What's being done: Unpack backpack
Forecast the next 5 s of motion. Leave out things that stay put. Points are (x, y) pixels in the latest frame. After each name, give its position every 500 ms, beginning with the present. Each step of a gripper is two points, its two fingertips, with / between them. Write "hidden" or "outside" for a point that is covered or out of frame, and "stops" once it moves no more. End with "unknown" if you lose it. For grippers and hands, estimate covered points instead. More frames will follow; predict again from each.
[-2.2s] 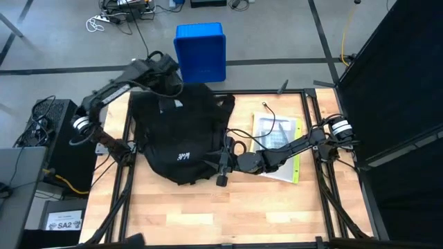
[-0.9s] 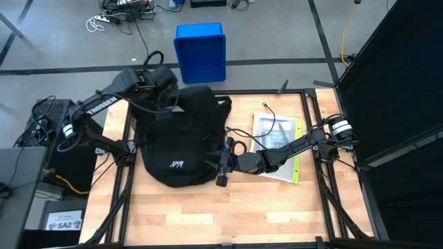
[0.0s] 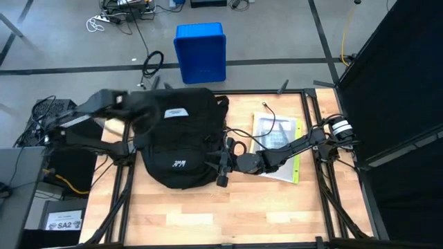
black backpack: (181, 138) (181, 138) (181, 138) (181, 138) (181, 138) (184, 139) (193, 153) (198, 161) (197, 158) (195, 153) (194, 153)
robot's left gripper: (154, 121)/(154, 130) (165, 157)/(164, 164) (171, 167)/(171, 172) (168, 166)/(167, 172) (169, 157)/(168, 166) (177, 160)/(177, 160) (181, 151)/(181, 151) (184, 144)/(184, 144) (171, 119)/(171, 119) (176, 115)/(176, 115) (179, 109)/(179, 109)
robot's right gripper: (205, 161)/(207, 154) (205, 160)/(207, 154) (206, 161)/(208, 154) (206, 162)/(208, 155) (206, 161)/(208, 154) (207, 176)/(208, 169) (211, 192)/(211, 184) (197, 191)/(196, 183) (193, 189)/(191, 178) (194, 180)/(192, 170) (194, 181)/(193, 171)

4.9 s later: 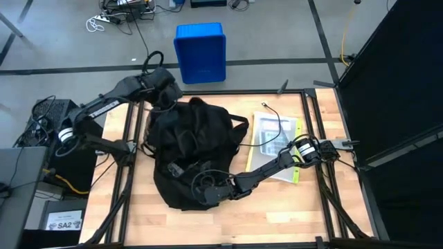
dark gray power bank: (181, 166) (181, 166) (183, 172) (182, 169) (181, 166) (181, 166) (181, 166) (181, 166) (181, 166) (182, 165) (192, 168)
robot's left gripper: (180, 108)/(180, 108) (178, 118)/(178, 118) (181, 131)/(181, 131) (184, 123)/(185, 124) (182, 107)/(184, 114) (172, 89)/(176, 100) (169, 108)/(172, 118) (175, 157)/(176, 168) (172, 152)/(174, 162) (170, 147)/(173, 155) (183, 158)/(184, 165)
robot's right gripper: (194, 181)/(193, 171) (191, 174)/(190, 164) (191, 172)/(191, 161) (191, 170)/(192, 161) (192, 171)/(193, 160) (192, 170)/(193, 161) (192, 170)/(193, 160) (191, 171)/(192, 160) (191, 172)/(192, 162) (191, 174)/(192, 163) (198, 175)/(198, 164)

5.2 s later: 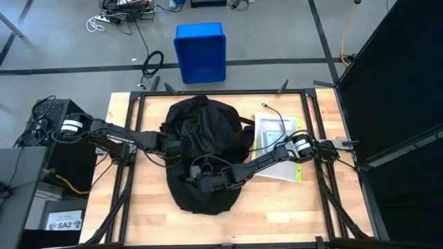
dark gray power bank: (197, 170) (199, 170) (204, 170) (233, 155) (266, 141) (272, 145) stops
robot's left gripper: (184, 158)/(185, 165) (188, 162)/(189, 169) (186, 158)/(187, 166) (184, 156)/(185, 163) (185, 156)/(186, 163) (186, 156)/(187, 163) (185, 156)/(186, 163) (181, 153)/(181, 161) (181, 152)/(181, 159) (165, 138)/(165, 143) (175, 121)/(175, 122)
robot's right gripper: (200, 174)/(200, 162) (194, 165)/(195, 157) (194, 167)/(194, 167) (211, 167)/(211, 167) (255, 133)/(255, 133) (265, 143)/(270, 138) (239, 143)/(247, 134) (215, 150)/(219, 142) (198, 172)/(198, 164) (222, 155)/(222, 151) (245, 135)/(245, 134)

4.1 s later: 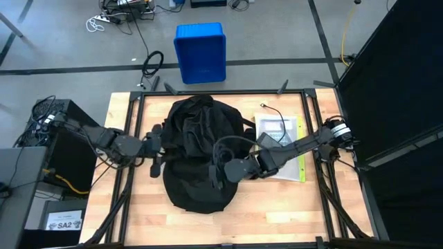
robot's left gripper: (180, 148)/(180, 156) (166, 137)/(166, 141) (177, 117)/(177, 118) (175, 98)/(175, 98) (172, 120)/(172, 120) (178, 129)/(178, 129) stops
robot's right gripper: (199, 174)/(198, 167) (229, 150)/(230, 147) (244, 134)/(245, 133) (258, 133)/(258, 132) (266, 139)/(266, 138) (265, 132)/(265, 132) (264, 129)/(264, 129) (265, 126)/(265, 126) (263, 129)/(263, 129) (268, 144)/(268, 144) (268, 157)/(271, 145)

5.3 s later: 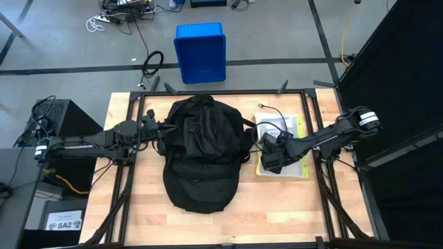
clear pouch with calculator: (282, 145) (283, 140) (283, 139) (283, 139) (283, 137) (278, 137) (270, 143) (265, 154) (257, 174) (253, 194) (253, 189)
dark gray power bank: (275, 145) (282, 137) stops
robot's right gripper: (272, 155)/(277, 143) (281, 138)/(286, 132) (263, 157)/(266, 148) (263, 174)/(265, 163) (270, 160)/(271, 157) (260, 151)/(260, 151) (262, 133)/(262, 133) (249, 137)/(249, 137) (236, 170)/(236, 170) (230, 213)/(230, 213) (221, 187)/(221, 187)

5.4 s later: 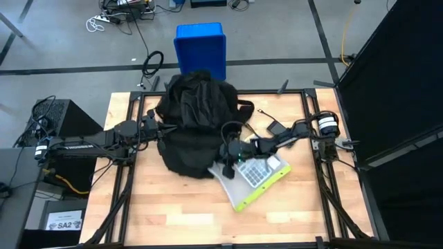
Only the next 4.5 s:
robot's left gripper: (178, 127)/(178, 127) (178, 127)/(178, 127) (178, 127)/(178, 127) (178, 127)/(178, 127) (178, 125)/(178, 125) (182, 123)/(182, 123) (207, 143)/(207, 143) (209, 164)/(209, 164) (214, 179)/(214, 179) (205, 173)/(206, 175)
robot's right gripper: (216, 159)/(216, 159) (211, 159)/(211, 159) (237, 146)/(237, 146) (253, 144)/(253, 143) (255, 141)/(255, 140) (255, 137)/(255, 136) (254, 150)/(254, 149) (251, 152)/(251, 151) stops

